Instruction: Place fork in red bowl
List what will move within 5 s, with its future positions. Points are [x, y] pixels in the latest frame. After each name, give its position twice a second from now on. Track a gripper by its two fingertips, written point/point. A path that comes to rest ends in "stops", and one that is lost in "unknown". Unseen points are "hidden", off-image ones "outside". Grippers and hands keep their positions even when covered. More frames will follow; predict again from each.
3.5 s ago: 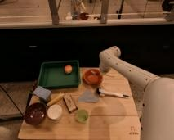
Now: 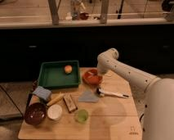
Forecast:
robot's right gripper: [99, 76]/[99, 75] [98, 80]/[96, 71] [98, 82]/[95, 68] stops

